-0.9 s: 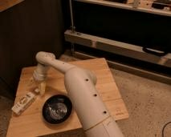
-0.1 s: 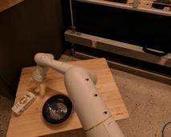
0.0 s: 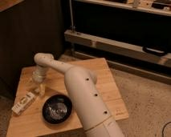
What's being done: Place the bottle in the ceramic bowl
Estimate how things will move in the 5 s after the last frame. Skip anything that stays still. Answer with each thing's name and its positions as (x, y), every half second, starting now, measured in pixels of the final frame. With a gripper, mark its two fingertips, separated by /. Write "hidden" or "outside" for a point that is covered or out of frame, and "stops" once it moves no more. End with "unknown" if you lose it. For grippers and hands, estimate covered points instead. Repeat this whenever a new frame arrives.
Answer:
clear bottle with white label: (25, 103) (25, 103) (25, 103) (25, 103) (24, 103) (23, 104) (25, 103) (33, 92) (39, 82) (46, 82) (54, 85)
robot's right gripper: (40, 96)/(26, 87) (38, 97)/(25, 88) (37, 99)/(22, 91) (36, 101)/(21, 92) (34, 103)/(19, 95) (30, 103)/(22, 99) (27, 100)/(26, 100) (34, 89)/(33, 88) (42, 77)/(42, 76) (50, 76)/(49, 75) (58, 78)/(57, 78)

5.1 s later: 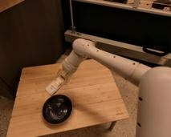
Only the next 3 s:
clear bottle with white label: (56, 85) (57, 93) (54, 97) (51, 100) (52, 102) stops
robot's right gripper: (59, 79)/(58, 79) (61, 86)/(60, 85) (57, 89)/(56, 89) (52, 92)/(51, 92) (56, 94)/(55, 93) (60, 96)/(51, 91) (62, 97)/(45, 88)

